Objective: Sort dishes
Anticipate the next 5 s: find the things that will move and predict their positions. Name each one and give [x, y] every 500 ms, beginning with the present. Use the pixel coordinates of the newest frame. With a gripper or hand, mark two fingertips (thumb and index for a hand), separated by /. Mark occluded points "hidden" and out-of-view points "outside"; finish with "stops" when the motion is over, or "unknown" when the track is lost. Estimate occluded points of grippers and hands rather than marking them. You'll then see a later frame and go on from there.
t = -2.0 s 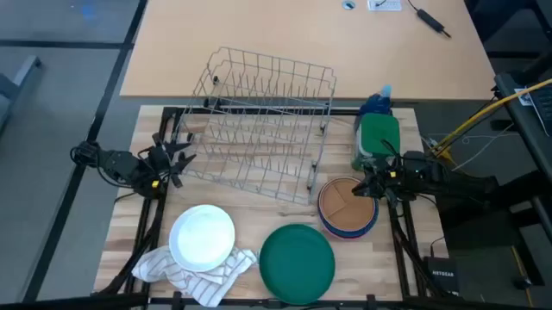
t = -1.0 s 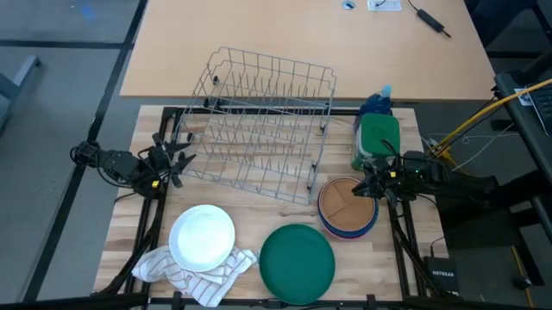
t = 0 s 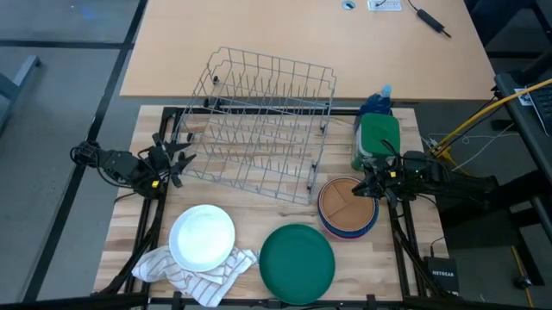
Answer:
robot's right gripper: [354, 195]/[352, 192] [354, 194]/[352, 192] [350, 184]/[349, 182] [348, 184]/[346, 181] [332, 196]/[329, 192] [324, 223]/[321, 217] [313, 232]/[314, 224] stops

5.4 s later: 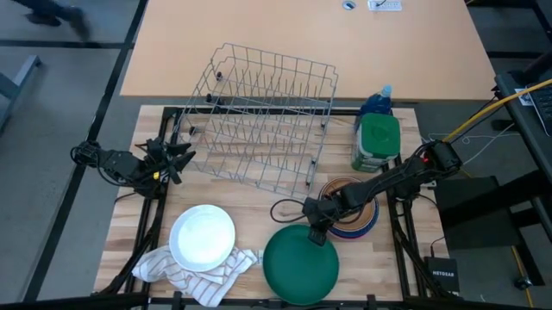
dark green plate: [300, 265] [294, 263] [285, 256] [271, 239] [261, 224] [258, 216] [252, 213] [245, 200] [242, 192] stops
robot's left gripper: [191, 145]/[195, 152] [191, 145]/[195, 152] [197, 154]/[199, 160] [213, 173]/[213, 180] [226, 182]/[226, 191] [228, 184]/[227, 196] [224, 182]/[224, 195] [224, 175]/[225, 189] [220, 160]/[224, 172] [222, 163]/[226, 175] [221, 163]/[224, 170]
robot's right gripper: [312, 229]/[312, 229] [307, 229]/[308, 228] [299, 220]/[299, 220] [291, 207]/[291, 207] [285, 194]/[285, 194] [285, 188]/[285, 188] [279, 184]/[279, 184] [275, 171]/[275, 171] [273, 167]/[273, 167] [271, 166]/[271, 166] [268, 171]/[268, 171]

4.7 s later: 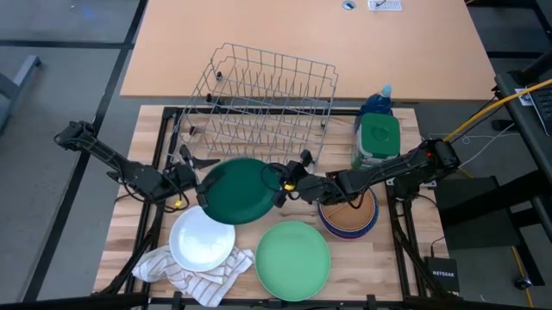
dark green plate: [241, 191] [238, 194] [235, 195] [233, 183] [223, 145] [213, 104] [214, 78] [223, 59] [224, 53] [225, 55] [228, 62]
robot's left gripper: [221, 161]/[225, 173] [222, 165]/[222, 166] [221, 164]/[222, 164] [218, 156]/[218, 156] [197, 120]/[197, 120] [169, 74]/[169, 74] [190, 57]/[190, 57] [211, 38]/[211, 38] [213, 33]/[213, 33] [213, 34]/[213, 34] [217, 38]/[217, 38]
robot's right gripper: [270, 168]/[270, 168] [267, 174]/[267, 173] [265, 178]/[266, 177] [262, 176]/[266, 168] [275, 156]/[278, 147] [304, 140]/[308, 131] [316, 130]/[320, 122] [312, 129]/[315, 122] [307, 133]/[309, 126] [302, 137]/[304, 130] [302, 137]/[304, 130]

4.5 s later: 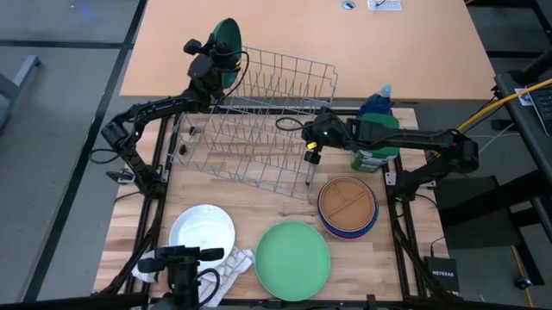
dark green plate: [225, 55] [228, 62] [232, 68] [234, 73] [235, 74] [236, 75] stops
hand on the left: outside outside outside [201, 278]/[184, 272] [203, 279]/[186, 273] [207, 283]/[188, 276] [216, 292]/[193, 287] [219, 300]/[195, 295] outside outside outside
robot's left gripper: [213, 34]/[213, 34] [217, 38]/[217, 38] [224, 43]/[224, 43] [230, 51]/[232, 53] [229, 62]/[232, 64] [228, 63]/[233, 66] [235, 67]/[243, 73] [237, 69]/[245, 76] [244, 75]/[252, 82] [252, 81]/[260, 87] [268, 111]/[277, 118]
robot's right gripper: [302, 137]/[304, 130] [302, 137]/[304, 130] [302, 137]/[304, 130] [301, 139]/[303, 132] [302, 141]/[304, 134] [304, 143]/[306, 136] [303, 143]/[305, 136] [305, 144]/[306, 137] [306, 145]/[308, 138] [306, 153]/[308, 147] [308, 162]/[309, 156]

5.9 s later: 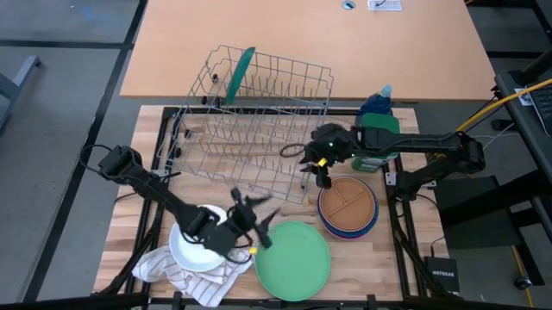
light green plate: [292, 261] [292, 261] [292, 261] [292, 261] [292, 261] [292, 261] [290, 260] [286, 260] [280, 258] stops
robot's left gripper: [273, 199]/[280, 210] [258, 221]/[264, 228] [258, 220]/[264, 228] [259, 226]/[264, 234] [261, 230]/[266, 238] [261, 232]/[266, 239] [263, 234]/[264, 235] [265, 231]/[265, 231] [264, 223]/[264, 224] [251, 229]/[251, 229] [250, 235]/[250, 235]
robot's right gripper: [301, 173]/[300, 166] [314, 219]/[311, 212] [316, 234]/[314, 226] [313, 236]/[311, 229] [309, 237]/[308, 229] [308, 238]/[307, 230] [308, 238]/[306, 230] [308, 238]/[306, 230] [305, 232]/[305, 224] [305, 234]/[306, 226] [310, 259]/[308, 251]

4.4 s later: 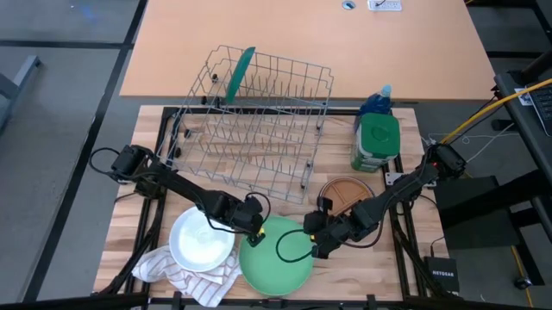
light green plate: [276, 256] [278, 258] [280, 260] [280, 259] [279, 258] [279, 257] [280, 258] [281, 259] [281, 259] [286, 251] [291, 246]
robot's left gripper: [254, 226]/[254, 227] [250, 235]/[251, 235] [252, 234]/[252, 234] [258, 233]/[258, 234] [253, 232]/[254, 232] [251, 233]/[252, 233] [254, 235]/[255, 235] [255, 236]/[255, 236] [256, 235]/[256, 235] [255, 232]/[257, 238] [257, 227]/[258, 233]
robot's right gripper: [304, 232]/[305, 224] [309, 252]/[308, 244] [318, 270]/[313, 263] [317, 275]/[312, 269] [318, 276]/[313, 269] [318, 276]/[313, 270] [319, 278]/[314, 271] [317, 277]/[314, 273] stops

